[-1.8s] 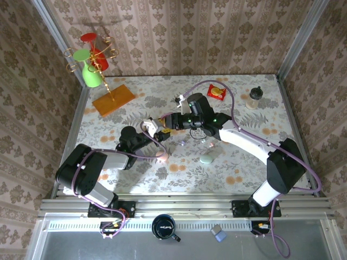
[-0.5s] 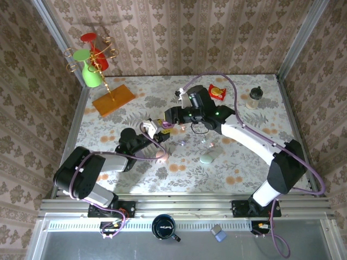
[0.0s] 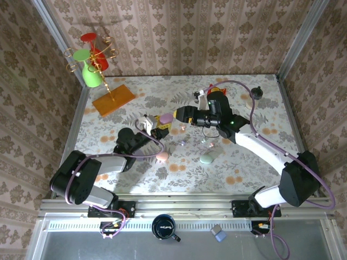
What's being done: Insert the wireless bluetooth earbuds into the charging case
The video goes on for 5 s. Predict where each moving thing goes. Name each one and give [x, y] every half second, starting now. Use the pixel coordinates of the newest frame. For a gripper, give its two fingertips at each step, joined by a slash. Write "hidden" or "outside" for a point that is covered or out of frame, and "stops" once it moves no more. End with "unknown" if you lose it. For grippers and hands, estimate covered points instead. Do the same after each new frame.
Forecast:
purple charging case: [166, 118] [166, 117] [167, 118] [173, 119] [180, 119] [187, 119] [193, 118] [194, 119] [194, 119] hidden [194, 119]
robot's left gripper: [166, 118]/[170, 123] [166, 116]/[171, 121] [169, 118]/[173, 123] [164, 113]/[175, 126] [158, 119]/[172, 133] [154, 125]/[168, 136] [153, 125]/[168, 136] [144, 124]/[161, 132] [133, 123]/[151, 126] [127, 125]/[145, 125] [127, 126]/[144, 126]
robot's right gripper: [174, 114]/[181, 116] [169, 112]/[173, 116] [167, 115]/[170, 119] [171, 116]/[173, 119] [194, 117]/[196, 120] [194, 114]/[196, 117] [193, 113]/[199, 118] [197, 111]/[208, 113] [176, 138]/[183, 127] [165, 156]/[167, 142] [165, 161]/[167, 150]

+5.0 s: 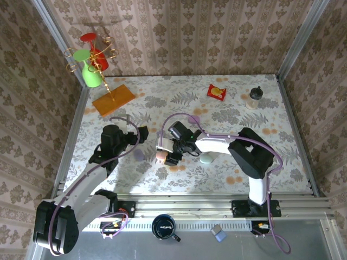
pink charging case: [162, 156] [162, 156] [163, 151] [172, 140] [185, 133] [186, 139] [185, 141] stops
robot's left gripper: [127, 126]/[144, 126] [127, 126]/[145, 126] [129, 127]/[147, 129] [142, 125]/[159, 134] [171, 131]/[180, 146] [182, 136]/[185, 153] [183, 139]/[185, 156] [184, 138]/[185, 154] [185, 139]/[186, 151] [185, 141]/[186, 149] [185, 141]/[185, 148]
robot's right gripper: [165, 161]/[167, 150] [165, 161]/[166, 151] [165, 159]/[166, 152] [176, 141]/[178, 135] [188, 140]/[189, 133] [189, 143]/[189, 136] [189, 147]/[189, 141] [188, 148]/[187, 141] [187, 147]/[187, 141] [188, 148]/[187, 141] [187, 148]/[188, 135]

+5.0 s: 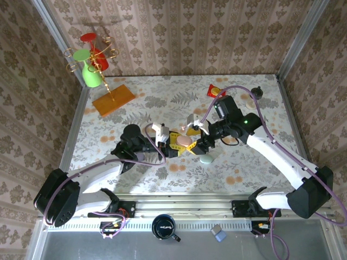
pink charging case: [184, 141] [183, 138] [183, 137] [182, 136] [177, 131] [173, 127] [174, 129] stops
robot's left gripper: [185, 141]/[185, 148] [184, 138]/[185, 145] [184, 139]/[185, 146] [184, 138]/[184, 145] [178, 132]/[179, 138] [173, 129]/[175, 135] [174, 131]/[176, 138] stops
robot's right gripper: [187, 148]/[188, 135] [188, 143]/[189, 129] [188, 136]/[190, 123] [188, 134]/[191, 121] [191, 129]/[196, 119] [209, 119]/[217, 120] [212, 136]/[217, 139] [210, 139]/[215, 143] [209, 140]/[213, 144] [207, 140]/[211, 143] [206, 142]/[209, 144]

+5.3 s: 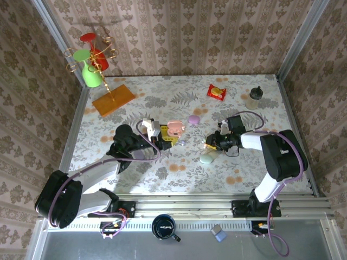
pink earbud: [205, 146] [204, 146] [205, 146] hidden hidden hidden hidden [182, 137] [180, 136] [178, 134] [174, 132]
robot's left gripper: [175, 131]/[177, 137] [175, 131]/[177, 137] [175, 131]/[177, 137] [175, 129]/[177, 135] [177, 134]/[179, 139] [179, 137]/[180, 143] [179, 137]/[180, 143] [179, 137]/[180, 143] [179, 136]/[180, 142] [171, 130]/[174, 137] [168, 128]/[171, 134]
robot's right gripper: [205, 143]/[208, 144] [203, 143]/[206, 145] [204, 142]/[206, 144] [211, 141]/[214, 141] [206, 130]/[208, 129] [187, 139]/[189, 136] [183, 137]/[184, 135] [183, 136]/[184, 134] [182, 138]/[186, 132] [193, 121]/[201, 119] [186, 122]/[194, 122]

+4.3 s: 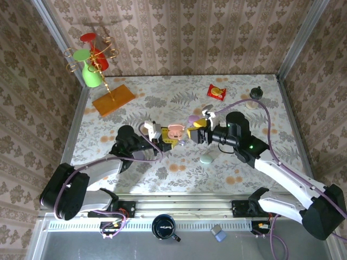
pink charging case: [176, 132] [172, 129] [169, 127] [166, 126] [166, 126] [165, 127] [165, 127] [165, 127] [151, 122] [137, 117] [133, 117]
pink earbud: [179, 135] [176, 133] [172, 130] [170, 129] [170, 129] [169, 130] [169, 130] [169, 130] [155, 124] [142, 119] [138, 119]
pink earbud: [183, 128] [183, 128] [183, 128] [183, 128] [183, 130] [183, 131] [190, 134] [197, 138] hidden hidden hidden
robot's left gripper: [176, 134]/[177, 140] [169, 129]/[171, 135] [167, 127]/[170, 133] [167, 128]/[170, 134] [166, 129]/[169, 135] [166, 129]/[169, 134] [166, 129]/[169, 134] [166, 129]/[169, 134] [162, 128]/[165, 134] [136, 118]/[142, 122] [134, 120]/[140, 123]
robot's right gripper: [188, 129]/[194, 123] [189, 119]/[198, 119] [182, 123]/[190, 123] [180, 124]/[185, 124] [180, 126]/[183, 126] [181, 128]/[183, 128] [195, 129]/[198, 128] [195, 135]/[198, 134] [192, 135]/[201, 131] [192, 137]/[199, 132] [194, 137]/[198, 133]

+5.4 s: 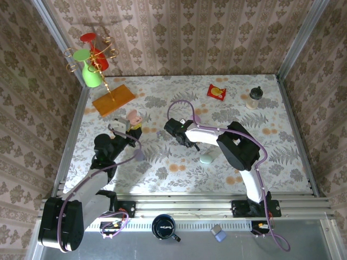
pink charging case: [133, 117] [133, 117] [146, 121] [163, 124] [170, 125] [171, 124] [172, 123] [173, 123] [173, 123] [173, 121] [173, 118]
pink earbud: [138, 119] [138, 119] [150, 123] [167, 126] [174, 127] [175, 127] hidden hidden [177, 126] hidden hidden
pink earbud: hidden hidden hidden hidden [177, 126] [169, 127] [169, 127] [170, 127] [171, 127] hidden hidden
robot's left gripper: [134, 121]/[140, 123] [135, 121]/[140, 123] [146, 125]/[151, 129] [164, 126]/[168, 131] [172, 126]/[175, 132] [173, 125]/[177, 130] [172, 124]/[176, 130] [172, 123]/[176, 129] [173, 124]/[177, 130] [173, 122]/[177, 128] [173, 117]/[177, 122]
robot's right gripper: [195, 137]/[198, 134] [196, 136]/[198, 134] [196, 136]/[199, 135] [192, 128]/[194, 128] [177, 121]/[178, 121] [171, 123]/[172, 123] [170, 123]/[173, 123] [171, 122]/[175, 122] [168, 109]/[173, 108] [174, 117]/[181, 116] [177, 114]/[183, 119]

